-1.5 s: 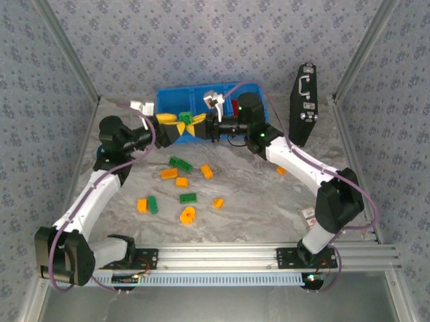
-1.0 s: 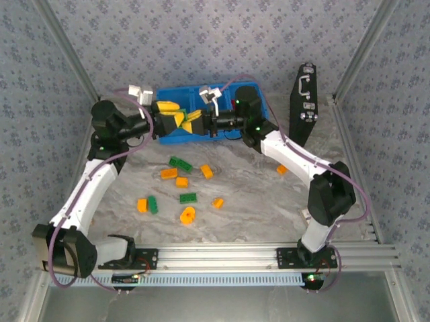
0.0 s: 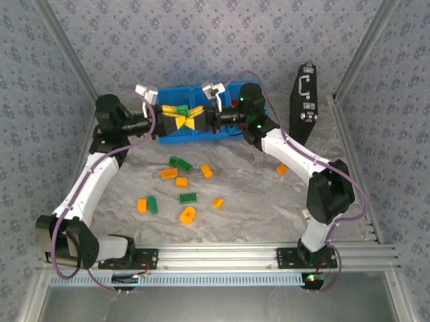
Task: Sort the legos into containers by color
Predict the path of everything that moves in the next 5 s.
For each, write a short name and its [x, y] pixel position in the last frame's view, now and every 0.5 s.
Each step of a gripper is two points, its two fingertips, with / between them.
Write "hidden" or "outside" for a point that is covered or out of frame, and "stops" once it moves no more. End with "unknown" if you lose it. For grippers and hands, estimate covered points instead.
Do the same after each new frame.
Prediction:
small green lego brick: [182, 111] [178, 102] [174, 93] [171, 87] hidden [181, 114] [181, 109] stops
robot's left gripper: [183, 113]/[185, 119] [184, 112]/[185, 114] [179, 96]/[181, 98] [170, 100]/[173, 99] [177, 110]/[180, 110] [173, 107]/[183, 106] [168, 101]/[179, 100] [159, 106]/[172, 106] [149, 121]/[161, 121] [154, 158]/[165, 156] [141, 179]/[156, 173]
robot's right gripper: [185, 121]/[185, 118] [186, 119]/[186, 117] [198, 118]/[201, 114] [207, 161]/[216, 155] [235, 169]/[246, 162] [272, 169]/[287, 167] [277, 171]/[291, 170] [279, 168]/[287, 167] [276, 162]/[282, 162] [224, 98]/[230, 96] [214, 114]/[220, 111]

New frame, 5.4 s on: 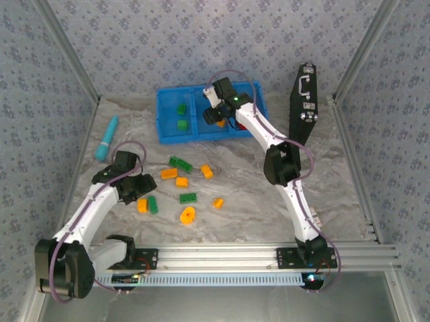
orange lego brick: [206, 171] [206, 171] [207, 172] [210, 172] hidden hidden hidden [206, 128] stops
robot's left gripper: [136, 196]/[151, 187] [140, 187]/[154, 178] [144, 177]/[159, 167] [147, 172]/[162, 162] [156, 172]/[169, 163] [157, 172]/[174, 168] [159, 172]/[178, 171] [161, 177]/[177, 176] [162, 176]/[175, 176] [174, 132]/[188, 132] [195, 111]/[207, 112]
robot's right gripper: [208, 118]/[218, 112] [203, 152]/[213, 146] [203, 171]/[214, 165] [206, 172]/[213, 168] [212, 137]/[217, 135] [210, 104]/[216, 102] [209, 112]/[219, 107] [215, 117]/[227, 110] [219, 170]/[230, 161] [210, 195]/[220, 186] [214, 203]/[224, 191]

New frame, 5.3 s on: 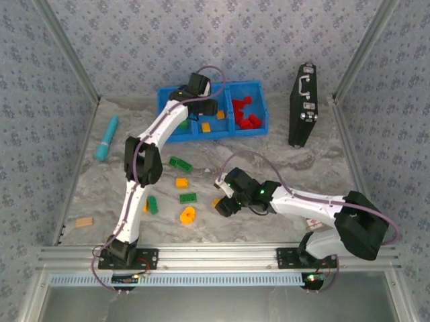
small orange lego brick: [218, 203] [218, 203] [218, 203] hidden hidden hidden hidden hidden hidden hidden [206, 120]
robot's left gripper: [199, 109]/[212, 109] [200, 111]/[214, 112] [199, 107]/[216, 109] [187, 93]/[206, 96] [145, 121]/[165, 121] [122, 141]/[144, 137] [121, 154]/[143, 150] [123, 153]/[145, 149] [124, 152]/[145, 148] [122, 151]/[144, 147] [119, 154]/[144, 151]
robot's right gripper: [219, 206]/[230, 194] [217, 206]/[229, 193] [215, 210]/[227, 197] [213, 212]/[223, 200] [212, 208]/[216, 202] [213, 164]/[218, 160] [202, 113]/[207, 108] [207, 114]/[212, 111] [202, 118]/[211, 113] [190, 135]/[200, 130] [176, 166]/[189, 165]

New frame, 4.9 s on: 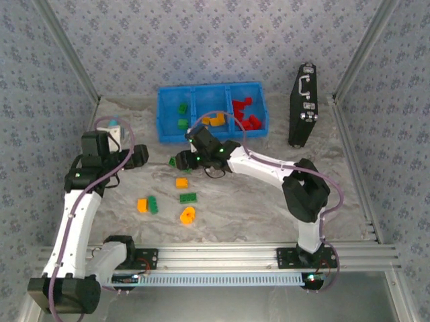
square orange lego brick: [181, 183] [181, 183] [182, 184] [184, 183] hidden hidden hidden hidden hidden [214, 111] [214, 111]
robot's left gripper: [119, 154]/[143, 150] [116, 155]/[142, 153] [113, 157]/[140, 156] [112, 157]/[140, 156] [115, 150]/[142, 150] [108, 151]/[135, 148] [110, 149]/[136, 146] [113, 148]/[138, 145] [113, 143]/[138, 139] [111, 139]/[137, 135] [109, 137]/[135, 133]
robot's right gripper: [180, 162]/[192, 160] [173, 179]/[189, 177] [175, 183]/[192, 180] [179, 184]/[193, 180] [183, 181]/[192, 178] [197, 138]/[205, 135] [212, 98]/[221, 95] [206, 104]/[218, 101] [206, 114]/[219, 108] [194, 180]/[207, 172] [185, 199]/[200, 194]

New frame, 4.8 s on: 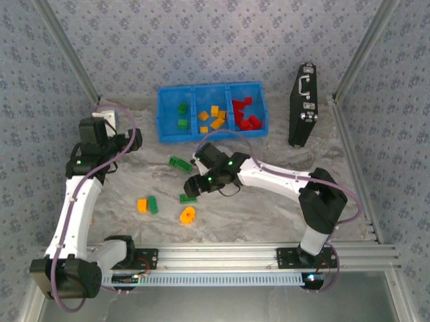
rounded orange lego piece: [187, 215] [187, 215] [187, 215] [187, 217] [193, 221] [222, 211] [229, 208] [230, 208] [230, 205] [228, 193] hidden
robot's left gripper: [108, 137]/[135, 133] [109, 137]/[136, 133] [111, 138]/[137, 133] [113, 135]/[139, 132] [112, 133]/[140, 131] [112, 133]/[139, 132] [112, 133]/[139, 132] [112, 134]/[139, 132] [110, 131]/[138, 130] [105, 131]/[133, 129] [103, 161]/[131, 154]
robot's right gripper: [189, 192]/[204, 187] [185, 204]/[200, 200] [187, 216]/[203, 211] [182, 213]/[199, 207] [186, 219]/[201, 212] [216, 209]/[229, 203] [220, 199]/[241, 193] [218, 206]/[238, 198] [226, 207]/[236, 201] [214, 148]/[226, 142] [213, 113]/[223, 108]

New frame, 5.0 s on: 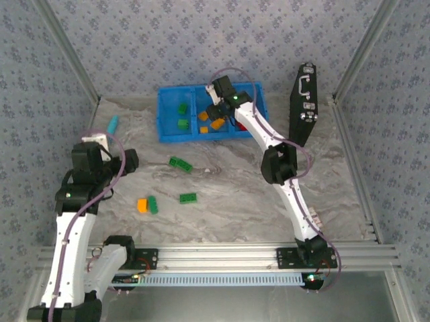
robot's left gripper: [103, 160]/[131, 154] [116, 186]/[139, 174] [117, 187]/[140, 175] [120, 182]/[141, 170] [122, 170]/[144, 159] [121, 169]/[144, 160] [116, 165]/[142, 162] [129, 165]/[152, 183] [146, 179]/[160, 203] [148, 183]/[160, 207] [156, 188]/[164, 211]
robot's right gripper: [213, 113]/[223, 107] [211, 113]/[224, 106] [207, 108]/[222, 99] [184, 168]/[193, 153] [197, 213]/[197, 194] [193, 210]/[190, 190] [195, 208]/[193, 193] [194, 195]/[194, 187] [195, 199]/[193, 184] [193, 202]/[190, 188] [195, 197]/[194, 191]

